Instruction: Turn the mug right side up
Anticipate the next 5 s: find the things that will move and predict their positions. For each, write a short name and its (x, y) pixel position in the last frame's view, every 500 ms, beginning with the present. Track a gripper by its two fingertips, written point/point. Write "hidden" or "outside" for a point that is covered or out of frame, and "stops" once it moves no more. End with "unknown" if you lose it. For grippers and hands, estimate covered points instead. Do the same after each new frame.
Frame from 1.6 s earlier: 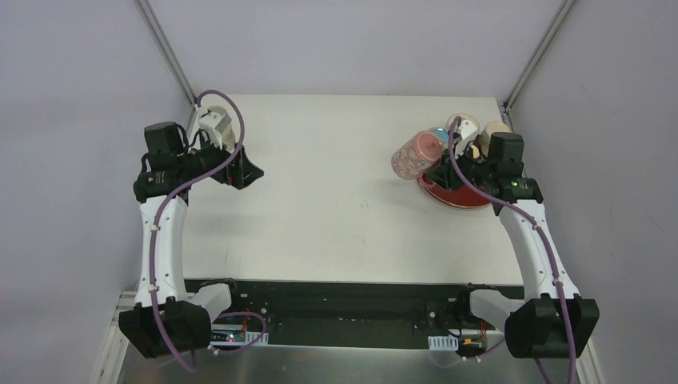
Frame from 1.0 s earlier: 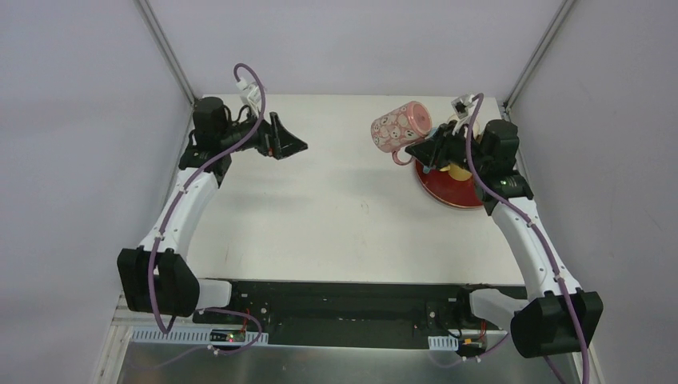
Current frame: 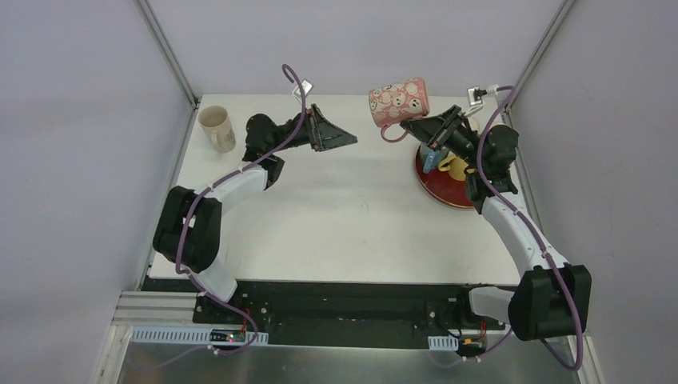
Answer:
pink patterned mug: (398, 104) (392, 105) (384, 106) (379, 108) (375, 109) (371, 110) (371, 109) (371, 109) (371, 110) (360, 109) (349, 107)
robot's left gripper: (355, 136)/(355, 136) (363, 137)/(362, 138) (371, 144)/(369, 144) (374, 145)/(372, 144) (374, 143)/(371, 141) (371, 140)/(369, 138) (369, 139)/(369, 139) (370, 140)/(369, 140) (370, 140)/(369, 140) (369, 141)/(368, 140) (350, 136)/(350, 135)
robot's right gripper: (402, 121)/(403, 122) (399, 121)/(399, 121) (386, 126)/(386, 126) (378, 131)/(378, 131) (373, 129)/(373, 129) (366, 134)/(366, 134) (365, 134)/(365, 133) (366, 133)/(366, 133) (367, 134)/(366, 134) (370, 134)/(370, 134) (368, 156)/(373, 148)

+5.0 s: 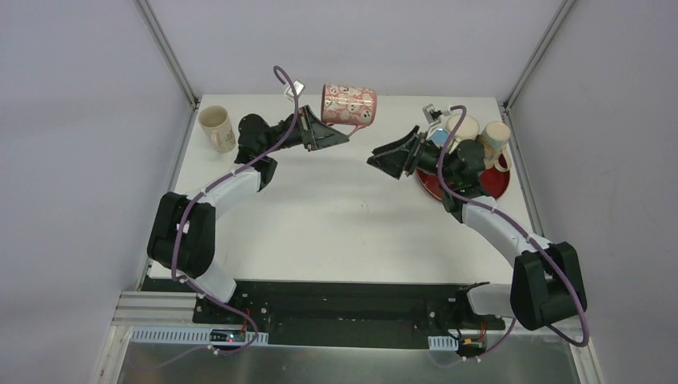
pink patterned mug: (349, 107) (330, 114) (315, 121) (293, 125) (275, 128) (268, 130) (265, 130) (260, 129) stops
robot's left gripper: (348, 135)/(348, 135) (333, 141)/(334, 141) (312, 146)/(316, 146) (283, 146)/(288, 147) (268, 150)/(273, 151) (260, 150)/(265, 151) (258, 148)/(263, 149) (256, 149)/(261, 149) stops
robot's right gripper: (368, 158)/(373, 150) (384, 192)/(397, 173) (403, 220)/(420, 196) (405, 217)/(424, 195) (407, 215)/(426, 192) stops

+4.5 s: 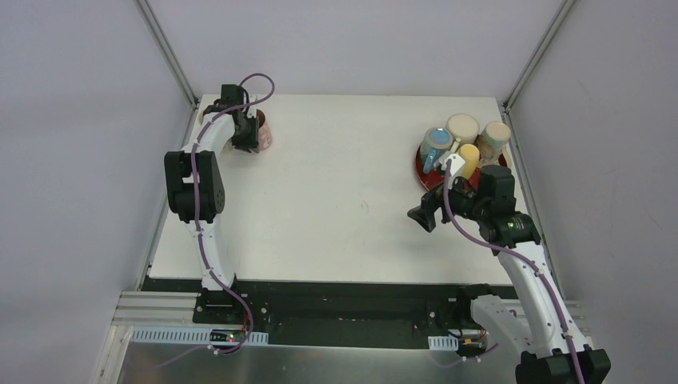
robot's left gripper: (253, 149)/(258, 149) (252, 151)/(257, 151) (251, 151)/(256, 151) (251, 151)/(256, 151) (249, 148)/(257, 149) (241, 148)/(265, 148) (237, 138)/(265, 139) (256, 140)/(285, 148) (259, 163)/(285, 176) (253, 172)/(278, 186) (251, 174)/(275, 190)
robot's right gripper: (408, 212)/(428, 192) (408, 213)/(427, 192) (409, 212)/(428, 192) (409, 212)/(428, 192) (409, 212)/(428, 192) (409, 212)/(428, 192) (409, 212)/(428, 192) (412, 207)/(433, 189) (438, 181)/(467, 170) (485, 147)/(513, 147) (500, 143)/(524, 146)

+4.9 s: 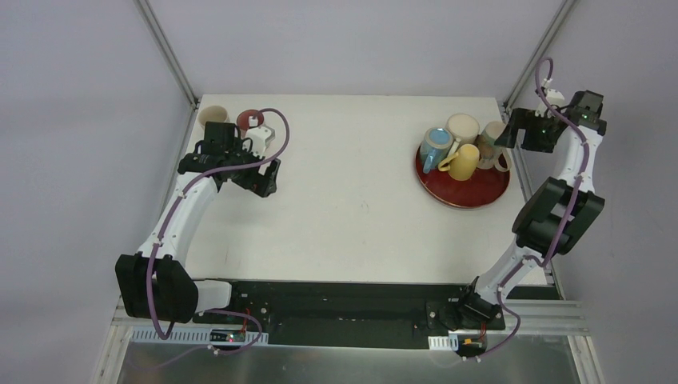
tall cream and green printed mug: (492, 145) (492, 145) (492, 145) (491, 145) (490, 145) (489, 145) (489, 153) stops
robot's right gripper: (497, 143)/(522, 146) (498, 145)/(518, 148) (497, 150)/(514, 150) (494, 145)/(512, 143) (487, 137)/(505, 134) (482, 138)/(502, 132) (480, 145)/(502, 143) (481, 149)/(506, 153) (482, 162)/(507, 163) (483, 164)/(506, 162) (486, 166)/(502, 163)

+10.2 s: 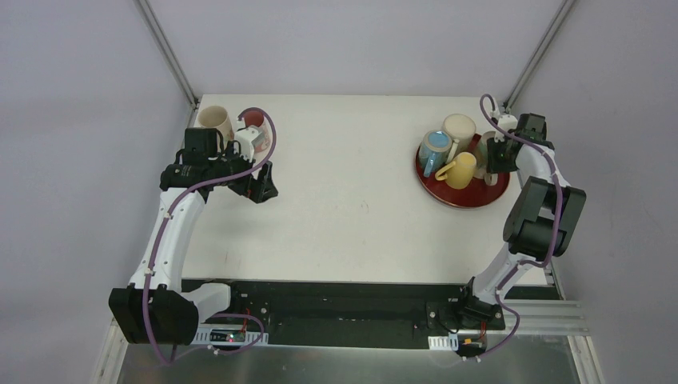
tall cream and green printed mug: (488, 156) (490, 152) (488, 144) (479, 137) (440, 139) (393, 150) (377, 166) (376, 170) (381, 171) stops
robot's right gripper: (489, 169)/(494, 169) (493, 164)/(498, 164) (495, 156)/(501, 155) (486, 138)/(492, 137) (456, 135)/(462, 133) (397, 149)/(402, 146) (375, 168)/(379, 165) (380, 169)/(384, 167) (384, 174)/(389, 173) (390, 185)/(395, 184) (385, 185)/(400, 181)

